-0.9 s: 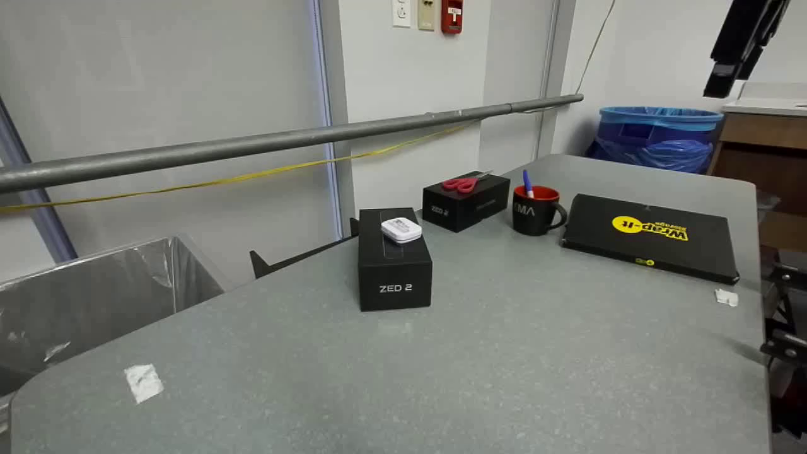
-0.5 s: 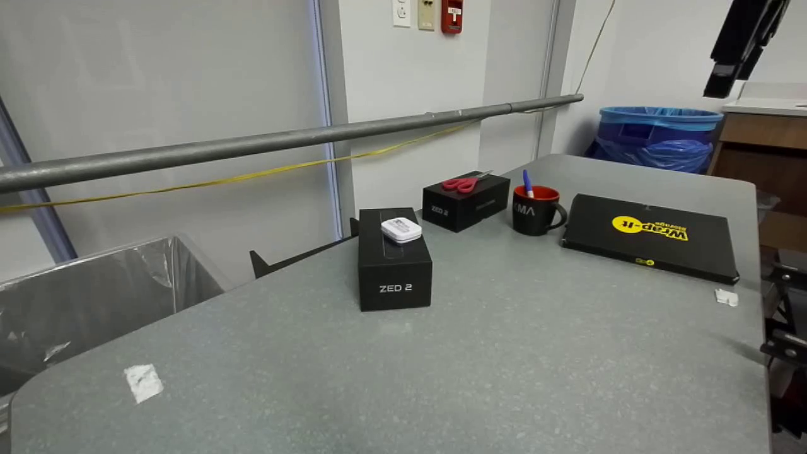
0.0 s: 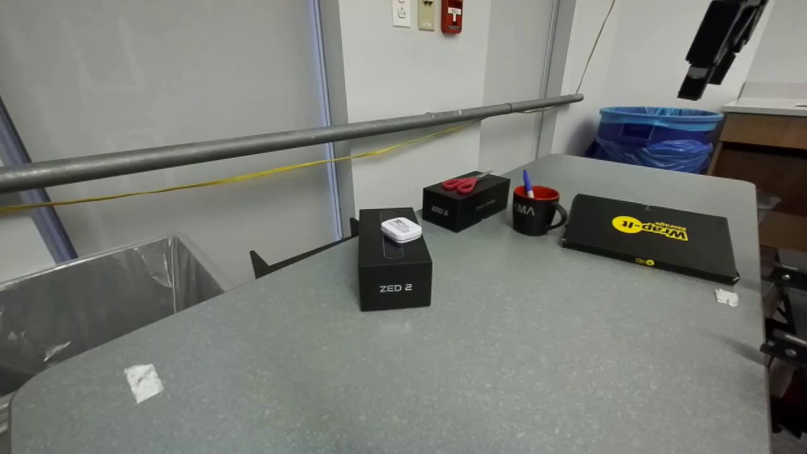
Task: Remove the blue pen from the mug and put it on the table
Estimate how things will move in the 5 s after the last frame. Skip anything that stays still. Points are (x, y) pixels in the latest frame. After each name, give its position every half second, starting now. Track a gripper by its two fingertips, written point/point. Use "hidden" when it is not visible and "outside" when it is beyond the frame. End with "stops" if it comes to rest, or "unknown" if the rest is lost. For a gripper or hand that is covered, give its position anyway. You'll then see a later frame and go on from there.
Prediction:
blue-capped marker pen: (532, 199) (532, 199) (532, 199) (532, 199) (532, 199) (532, 199) (532, 199) (532, 195) (531, 187) (531, 179) (532, 194)
robot gripper: (690, 100)/(715, 84) (599, 122)/(625, 113) (589, 127)/(615, 118) (561, 141)/(590, 133) (530, 159)/(562, 152) (514, 175)/(547, 168) (514, 183)/(539, 177) (518, 180)/(534, 175) (518, 170)/(530, 166) (517, 160)/(525, 157) (515, 173)/(523, 167)

